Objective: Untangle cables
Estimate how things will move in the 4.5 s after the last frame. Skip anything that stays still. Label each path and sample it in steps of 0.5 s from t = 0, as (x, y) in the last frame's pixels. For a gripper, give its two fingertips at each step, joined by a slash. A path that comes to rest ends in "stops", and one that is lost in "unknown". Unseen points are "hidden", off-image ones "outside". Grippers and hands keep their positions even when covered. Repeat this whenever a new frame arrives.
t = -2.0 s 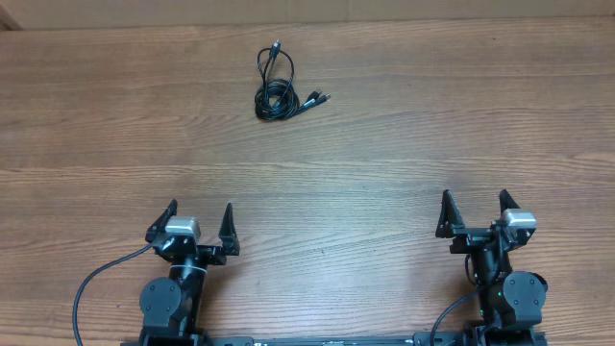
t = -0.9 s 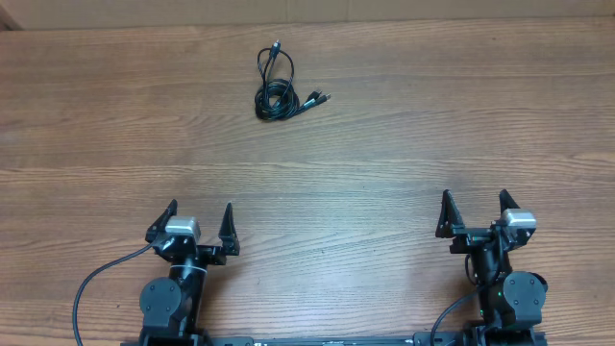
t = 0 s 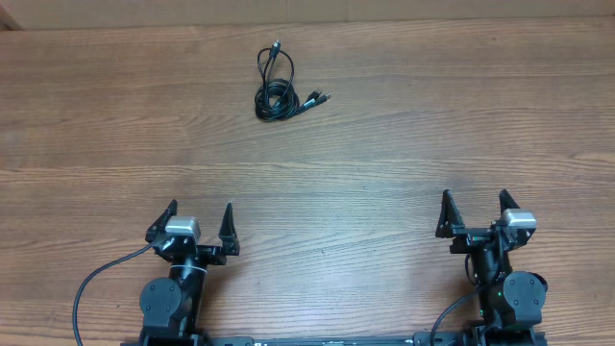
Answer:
robot's left gripper: (177, 203)/(227, 204) (177, 203)/(227, 204) (177, 203)/(227, 204) (177, 203)/(227, 204) (177, 203)/(227, 204) (175, 203)/(226, 204) (175, 203)/(226, 204) (175, 203)/(226, 204) (167, 196)/(220, 197) (131, 184)/(199, 191)

